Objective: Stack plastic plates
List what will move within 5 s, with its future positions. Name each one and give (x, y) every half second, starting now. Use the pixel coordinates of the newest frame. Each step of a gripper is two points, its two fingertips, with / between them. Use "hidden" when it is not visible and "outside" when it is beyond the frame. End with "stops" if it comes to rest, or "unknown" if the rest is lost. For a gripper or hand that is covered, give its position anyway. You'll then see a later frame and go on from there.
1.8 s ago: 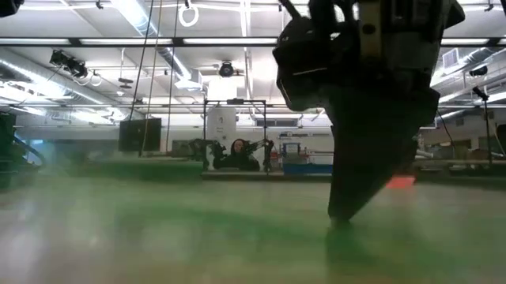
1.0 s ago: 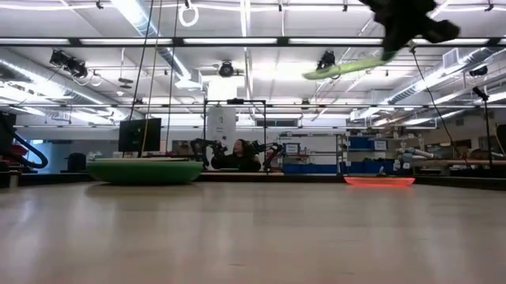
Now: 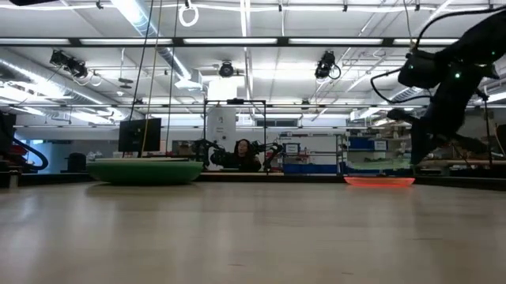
translucent green plate: (379, 166) (379, 180) stops
translucent blue plate: hidden hidden hidden hidden hidden hidden hidden (2, 180) (208, 86) (326, 84) (332, 69)
robot's left gripper: outside outside outside outside outside outside outside outside (160, 88)/(160, 88) (283, 90)/(283, 90) (295, 85)/(295, 85)
robot's right gripper: (414, 163)/(414, 163) (379, 131)/(389, 140) (355, 64)/(361, 78) (375, 34)/(376, 55) (384, 14)/(384, 39) outside outside outside outside outside (417, 37)/(430, 58)

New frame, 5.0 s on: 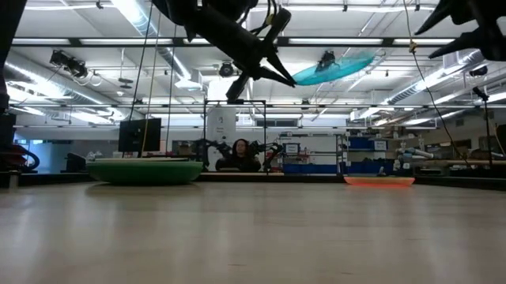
translucent blue plate: (332, 69) (307, 77) (309, 92) (310, 108) (326, 130) (362, 162) (358, 174) (357, 174) (369, 173) (379, 176) (384, 178)
robot's left gripper: (295, 85)/(295, 85) (278, 90)/(278, 90) (274, 90)/(274, 90) (261, 97)/(264, 92) (238, 107)/(245, 93) (228, 110)/(235, 96) (224, 109)/(231, 96) (229, 96)/(235, 81) (228, 83)/(234, 68) (229, 83)/(235, 68) (232, 52)/(235, 37)
robot's right gripper: (417, 37)/(430, 58) (371, 28)/(381, 50) (319, 66)/(328, 82) (315, 88)/(315, 89) (359, 136)/(359, 136) (391, 165)/(392, 165) (393, 153)/(398, 157) (363, 149)/(367, 151) (391, 179)/(391, 179) (400, 164)/(402, 163) (402, 189)/(399, 184)

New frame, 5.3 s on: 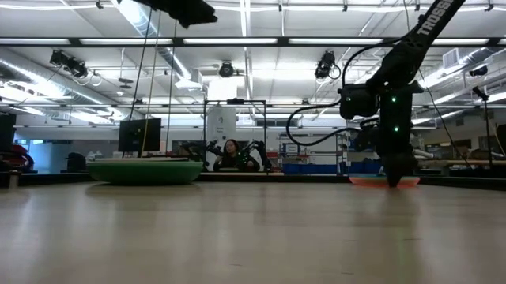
translucent green plate: (384, 180) (330, 126) (297, 55) (289, 39) (285, 34) (250, 59) (159, 130) (140, 147) (142, 146) hidden hidden
translucent red-orange plate: (384, 181) (330, 127) (297, 55) (289, 39) (285, 34) (250, 59) (159, 130) (140, 147) (142, 146) hidden hidden
translucent blue plate: (383, 178) (330, 125) (297, 54) (289, 39) (285, 34) (250, 59) (159, 130) (140, 147) (142, 146) hidden hidden
robot's left gripper: (218, 21)/(216, 12) (215, 15)/(206, 10) (247, 27)/(240, 25) (267, 29)/(260, 25) (268, 12)/(267, 11) (245, 40)/(244, 39) (160, 120)/(160, 121) (150, 142)/(151, 144) (146, 120)/(151, 128) (187, 52)/(195, 41) (177, 27)/(177, 26)
robot's right gripper: (394, 189)/(393, 186) (349, 116)/(348, 116) (318, 25)/(317, 26) (320, 7)/(319, 8) outside outside outside (310, 4)/(308, 14) outside (315, 14)/(312, 27) outside

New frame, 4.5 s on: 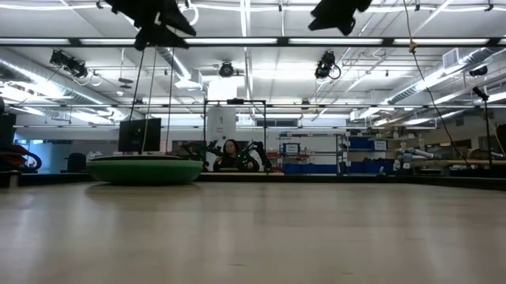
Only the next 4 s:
robot's left gripper: (187, 52)/(195, 41) (177, 27)/(177, 26) (134, 10)/(134, 10) (129, 38)/(129, 38) (123, 42)/(119, 38) stops
robot's right gripper: (315, 14)/(312, 27) outside (428, 2)/(428, 2) (401, 65)/(400, 66) (396, 70)/(395, 72) stops

